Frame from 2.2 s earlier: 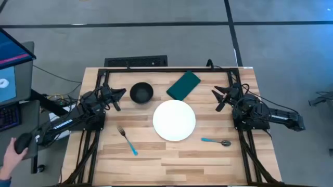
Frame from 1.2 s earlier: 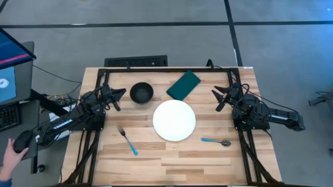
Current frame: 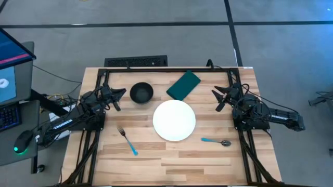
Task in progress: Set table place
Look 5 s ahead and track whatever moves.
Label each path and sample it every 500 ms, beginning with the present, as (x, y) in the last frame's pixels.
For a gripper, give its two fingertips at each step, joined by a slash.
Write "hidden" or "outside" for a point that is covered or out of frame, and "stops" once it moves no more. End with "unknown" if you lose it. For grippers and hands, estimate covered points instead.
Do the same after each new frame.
robot's left gripper: (126, 89)/(127, 90) (126, 89)/(127, 90) (126, 89)/(127, 90) (126, 89)/(127, 90) (126, 89)/(127, 90) (126, 89)/(127, 90) (126, 89)/(127, 90) (126, 88)/(127, 91) (124, 84)/(126, 88) (133, 77)/(137, 81) (140, 80)/(143, 84)

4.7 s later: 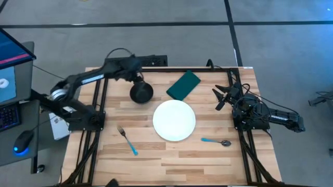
black bowl: (142, 92) (142, 92) (142, 92) (142, 92) (153, 96) (164, 101) (170, 112) (173, 117) stops
robot's left gripper: (137, 76)/(140, 80) (140, 80)/(143, 84) (137, 82)/(139, 86) (138, 85)/(138, 85) (142, 85)/(142, 85) (164, 89)/(164, 89) (172, 102)/(172, 102) (173, 107)/(173, 107) stops

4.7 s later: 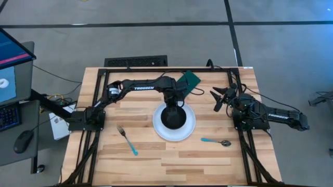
robot's left gripper: (173, 107)/(173, 107) (174, 106)/(174, 107) (173, 103)/(174, 105) (169, 101)/(170, 103) (171, 77)/(172, 79) (155, 66)/(156, 68) (143, 83)/(145, 85) (142, 93)/(143, 95) (143, 105)/(143, 108) (140, 123)/(140, 125) (134, 121)/(135, 122)

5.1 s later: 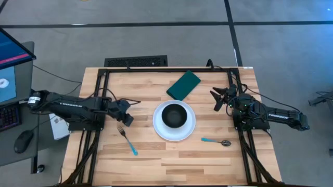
robot's left gripper: (132, 120)/(133, 121) (126, 122)/(126, 122) (126, 120)/(126, 120) (123, 118)/(125, 120) (121, 120)/(124, 123) (120, 122)/(124, 125) (118, 122)/(121, 125) (118, 124)/(120, 126) (117, 124)/(120, 126) (118, 126)/(120, 128) (119, 128)/(121, 130)

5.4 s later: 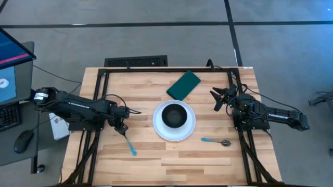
fork with teal handle: (127, 141) (127, 140) (134, 138) (143, 136) (152, 133) (170, 124) (187, 117) (193, 117) (198, 111) (201, 108) (201, 108)
robot's left gripper: (119, 128)/(121, 130) (119, 127)/(121, 129) (121, 127)/(123, 129) (129, 128)/(129, 128) (143, 120)/(143, 120) (159, 104)/(159, 104) (182, 101)/(182, 101) (190, 103)/(190, 103) (194, 96)/(194, 96) stops
robot's right gripper: (210, 91)/(213, 88) (210, 91)/(213, 88) (210, 91)/(213, 88) (210, 91)/(213, 88) (210, 91)/(213, 88) (208, 97)/(209, 93) (207, 101)/(207, 98) (206, 108)/(206, 106) (205, 119)/(204, 117) (204, 124)/(204, 121) (204, 122)/(204, 122)

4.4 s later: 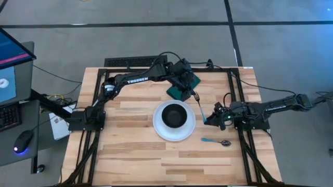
robot's left gripper: (195, 94)/(195, 94) (195, 94)/(195, 94) (196, 95)/(196, 96) (193, 91)/(193, 96) (171, 82)/(172, 88) (167, 83)/(167, 89) (166, 83)/(166, 90) (165, 84)/(164, 91) (162, 85)/(161, 92) stops

